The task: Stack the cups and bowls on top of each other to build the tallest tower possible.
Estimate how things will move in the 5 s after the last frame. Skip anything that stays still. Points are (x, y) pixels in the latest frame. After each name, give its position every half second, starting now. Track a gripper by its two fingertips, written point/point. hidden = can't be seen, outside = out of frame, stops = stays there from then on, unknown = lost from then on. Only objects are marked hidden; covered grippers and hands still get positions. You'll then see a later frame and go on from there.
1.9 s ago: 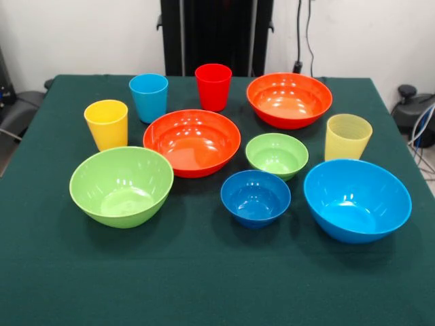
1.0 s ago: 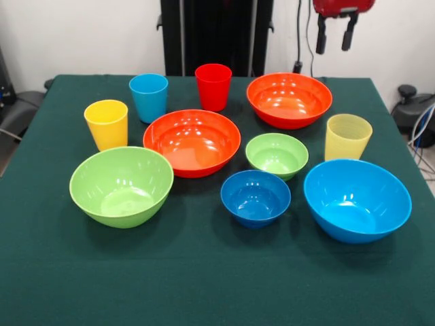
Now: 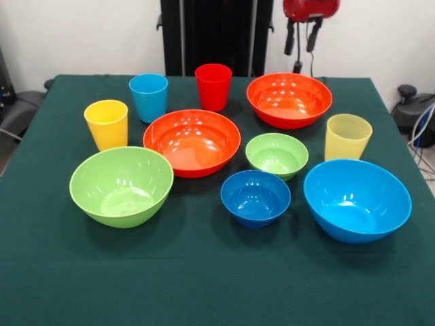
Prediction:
red robot gripper with black fingers: (287, 54)/(309, 51) (277, 51)/(297, 48) (270, 46)/(291, 44) (259, 39)/(280, 37) (256, 36)/(277, 34) (255, 35)/(276, 34) (256, 35)/(278, 33) (256, 35)/(277, 33) (252, 35)/(274, 33) (249, 33)/(272, 32) (251, 31)/(273, 30)

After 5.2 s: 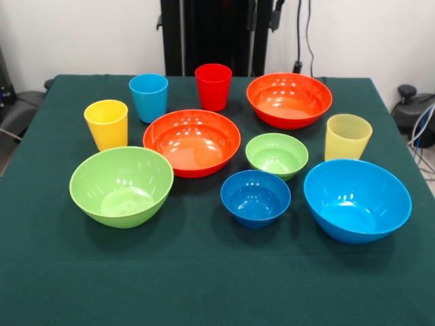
red robot gripper with black fingers: (251, 30)/(274, 29) (252, 30)/(275, 29) (259, 29)/(281, 27) (265, 26)/(286, 24) (263, 22)/(284, 21) (253, 17)/(273, 19) (245, 22)/(265, 24) (243, 24)/(263, 26) (241, 24)/(262, 27) stops

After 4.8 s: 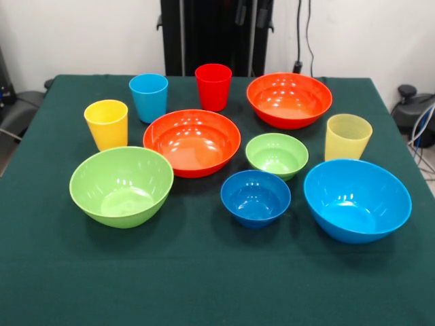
red robot gripper with black fingers: (239, 24)/(260, 27) (239, 24)/(260, 27) (238, 25)/(259, 28) (237, 26)/(258, 29) (237, 26)/(258, 29) (235, 26)/(258, 29) (234, 25)/(256, 28) (234, 25)/(256, 28) (236, 24)/(258, 27) (243, 30)/(266, 30) (245, 36)/(269, 35)

